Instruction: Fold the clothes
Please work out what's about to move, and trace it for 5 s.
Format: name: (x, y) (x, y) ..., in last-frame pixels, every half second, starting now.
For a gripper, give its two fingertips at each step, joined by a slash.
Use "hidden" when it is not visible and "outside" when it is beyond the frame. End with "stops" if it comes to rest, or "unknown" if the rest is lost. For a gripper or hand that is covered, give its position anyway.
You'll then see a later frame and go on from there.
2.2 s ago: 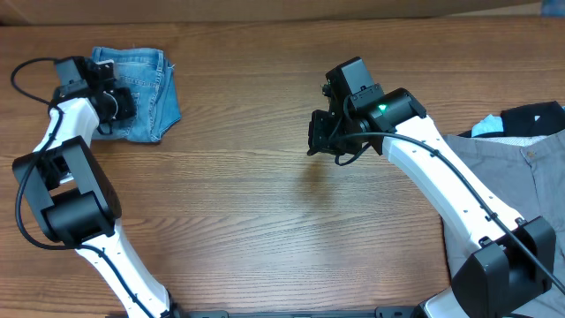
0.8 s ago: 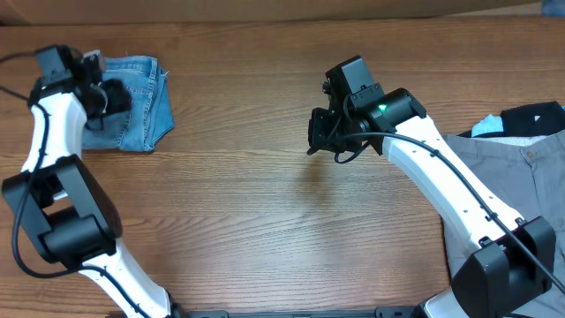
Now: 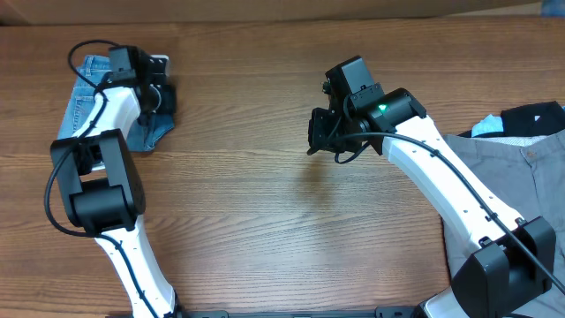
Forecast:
folded blue denim shorts: (114, 104) (94, 107) stops
robot's left gripper: (167, 99)/(168, 99) (143, 98)/(145, 97) (124, 84)/(135, 82) (104, 86)/(165, 97) (125, 126)/(186, 145) (131, 118)/(190, 134) (137, 113)/(192, 127) stops
robot's right gripper: (311, 139)/(314, 140) (313, 142)/(316, 143) (323, 131)/(327, 132) (406, 83)/(432, 87) (445, 124)/(509, 127) (441, 120)/(506, 122) (438, 138)/(504, 141) (451, 133)/(519, 140) (486, 131)/(555, 152) (478, 150)/(542, 166) (442, 181)/(494, 192)

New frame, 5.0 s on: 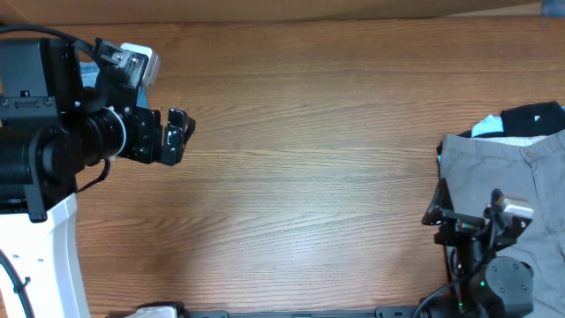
robot's left gripper: (138, 112)/(193, 125) (138, 112)/(193, 125) (138, 112)/(193, 125) (138, 112)/(193, 125) (138, 112)/(193, 125) (138, 112)/(193, 125) (138, 112)/(193, 125) (143, 84)/(197, 101) (148, 140)/(203, 160) (161, 174)/(212, 192) (169, 181)/(217, 198)
robot's right gripper: (442, 181)/(494, 192) (430, 183)/(478, 192) (420, 177)/(466, 186) stops

